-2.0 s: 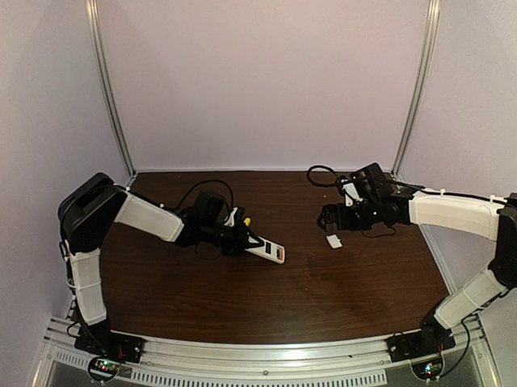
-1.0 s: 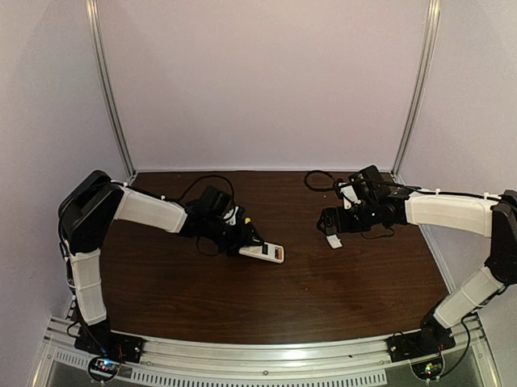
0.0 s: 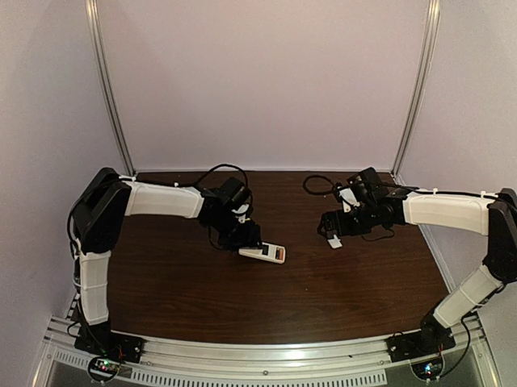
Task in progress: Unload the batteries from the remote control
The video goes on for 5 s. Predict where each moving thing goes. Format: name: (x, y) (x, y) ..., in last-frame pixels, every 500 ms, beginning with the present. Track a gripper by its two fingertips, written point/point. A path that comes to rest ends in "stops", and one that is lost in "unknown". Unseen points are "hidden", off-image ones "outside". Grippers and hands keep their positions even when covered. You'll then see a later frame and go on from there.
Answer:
yellow-handled screwdriver: (242, 230) (242, 230) (242, 230) (242, 230) (242, 230) (242, 230) (242, 230) (242, 230) (243, 230) (246, 203) (269, 198)
left gripper: (261, 248)/(251, 245) (256, 248)/(242, 247) (251, 249)/(234, 247) (239, 251)/(226, 246) (237, 250)/(225, 246) (236, 253)/(226, 248) (235, 255)/(227, 250) (233, 254)/(229, 252) (232, 252)/(229, 250) (235, 220)/(233, 219) (250, 219)/(249, 216)
right gripper: (323, 236)/(317, 230) (323, 237)/(317, 231) (323, 238)/(317, 231) (322, 238)/(317, 231) (321, 239)/(315, 232) (319, 239)/(313, 233) (318, 239)/(313, 233) (318, 239)/(313, 233) (317, 237)/(312, 231) (312, 229)/(310, 224) (305, 216)/(304, 212)

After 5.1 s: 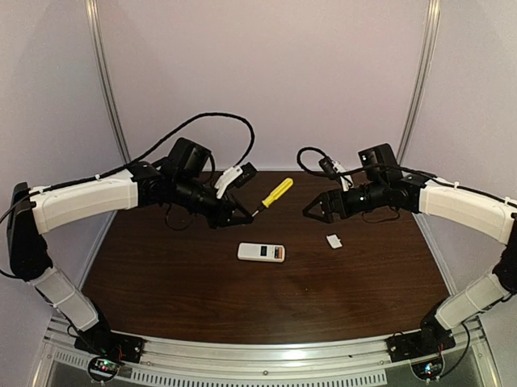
yellow-handled screwdriver: (272, 198) (280, 218) (283, 229) (287, 232) (288, 235) (287, 235) (288, 235) (287, 235) (287, 235) (289, 238) (294, 239)
left gripper: (253, 219)/(251, 217) (256, 241)/(255, 238) (258, 250)/(258, 247) (261, 252)/(262, 249) (264, 255)/(265, 252) (264, 255)/(265, 252) (264, 255)/(265, 252) (264, 255)/(265, 252) (264, 255)/(265, 252) (260, 258)/(266, 252) (250, 257)/(250, 237)
right gripper: (304, 214)/(303, 210) (303, 233)/(305, 220) (297, 240)/(299, 229) (288, 239)/(291, 231) (283, 239)/(284, 233) (283, 240)/(283, 235) (283, 243)/(283, 237) (282, 241)/(283, 236) (282, 240)/(283, 235) (283, 243)/(283, 238) (291, 243)/(291, 238)

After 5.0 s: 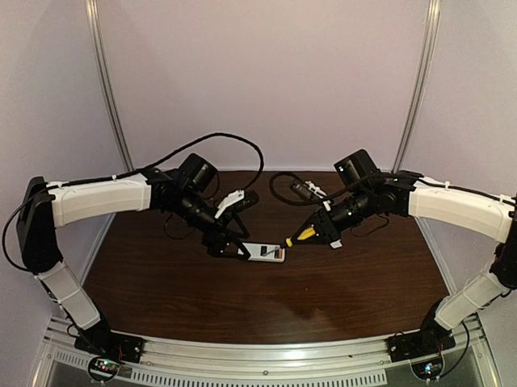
white remote control: (261, 252) (261, 252) (261, 252) (261, 252) (261, 252) (261, 252) (261, 252) (262, 253) (264, 257) (267, 273) (269, 279)
yellow-handled screwdriver: (294, 239) (300, 233) (303, 232) (306, 233) (308, 237) (310, 237) (312, 237) stops
orange battery: (280, 253) (280, 253) (280, 253) (280, 253) (280, 253) (280, 253) (280, 253) (281, 253) (283, 257) (287, 272) (289, 277)
left gripper: (249, 257)/(249, 236) (239, 224)/(225, 200) (234, 231)/(218, 207) (237, 254)/(228, 228) (240, 267)/(234, 238) (244, 265)/(240, 237) (248, 260)/(247, 234) (251, 264)/(250, 242) (255, 265)/(254, 247) (259, 283)/(258, 260) (259, 279)/(252, 252)
right gripper: (292, 243)/(292, 238) (297, 237)/(296, 233) (300, 237)/(299, 232) (302, 238)/(301, 233) (304, 241)/(303, 236) (306, 241)/(305, 236) (308, 241)/(307, 237) stops

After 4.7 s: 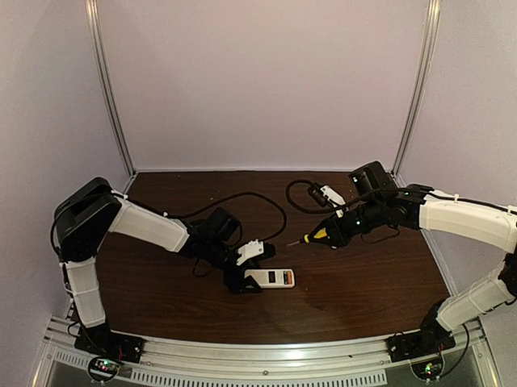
white remote control: (269, 279) (269, 279) (269, 279) (269, 279) (269, 279) (270, 279) (267, 274) (262, 265) (255, 251) (249, 242) (248, 239)
yellow-handled screwdriver: (313, 236) (316, 237) (318, 236) (320, 238) (320, 238) (321, 239) (320, 236) (319, 232) (318, 223) (318, 215) (317, 213)
orange battery: (289, 277) (289, 277) (289, 277) (289, 277) (290, 279) (290, 280) (287, 276) (283, 268) (277, 253) (270, 243) (270, 240)
left gripper: (262, 290)/(260, 266) (257, 271)/(246, 243) (256, 280)/(246, 253) (259, 293)/(255, 266) (261, 291)/(259, 267) (264, 288)/(264, 268) (262, 283)/(263, 264) (259, 275)/(260, 255) (253, 262)/(254, 241) (247, 253)/(248, 232) (245, 251)/(246, 229)
right gripper: (309, 240)/(308, 235) (312, 241)/(311, 236) (314, 240)/(313, 236) (316, 242)/(315, 237) (316, 242)/(315, 237) (317, 243)/(316, 238) (316, 240)/(315, 236) (315, 236)/(314, 231) (314, 227)/(313, 222) (314, 219)/(313, 215) (313, 217)/(312, 212)

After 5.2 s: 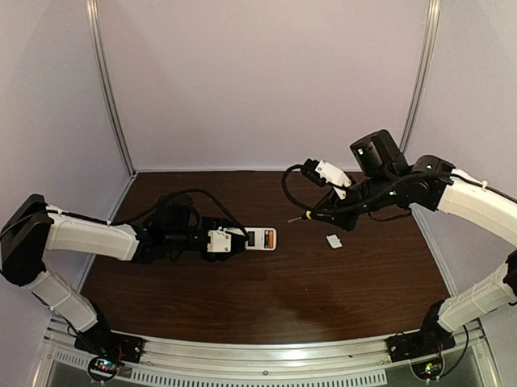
white remote control: (248, 239) (248, 240) (250, 242) (251, 244) (252, 245) (251, 247) (251, 247) (251, 248) (249, 250) (249, 253) (246, 256)
yellow-handled screwdriver: (315, 214) (308, 222) (301, 226) (298, 229) (296, 230) (295, 230) (295, 232) (294, 234) (292, 237) (289, 241) (285, 244)
orange battery: (271, 239) (271, 242) (272, 243) (274, 245) (274, 247) (274, 248) (274, 248) (273, 249) (272, 253) (270, 256) (267, 259)
left gripper: (245, 250)/(246, 228) (245, 252)/(246, 230) (246, 253)/(247, 231) (247, 255)/(248, 233) (247, 256)/(249, 235) (246, 258)/(249, 236) (246, 258)/(249, 236) (246, 259)/(249, 237) (245, 261)/(248, 239) (243, 264)/(247, 242) (241, 266)/(245, 245)
right gripper: (311, 218)/(310, 212) (302, 226)/(302, 221) (296, 230)/(296, 225) (293, 233)/(293, 227) (291, 234)/(291, 229) (290, 235)/(290, 229) (289, 237)/(289, 231) (288, 238)/(288, 233) (287, 242)/(287, 236) (285, 245)/(285, 239) (281, 248)/(281, 242)

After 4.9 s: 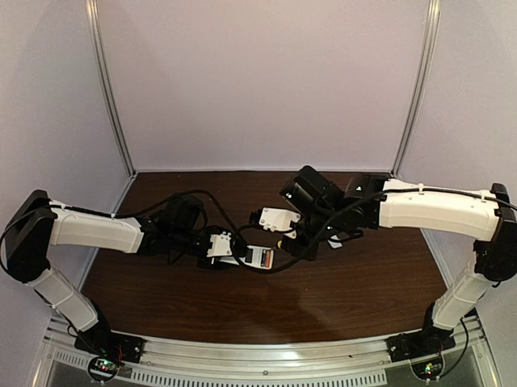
orange battery: (267, 258) (267, 262) (267, 263) (266, 264) (264, 268) (264, 267) (263, 266) (262, 266) (262, 266) (275, 271) (270, 269)
right gripper: (281, 248)/(281, 242) (278, 251)/(278, 245) (277, 251)/(277, 245) (275, 252)/(275, 247) (273, 256)/(273, 251) (272, 256)/(272, 250) (271, 255)/(271, 249) (269, 254)/(269, 248) (269, 253)/(269, 247) (267, 262)/(267, 256) (267, 262)/(267, 256)

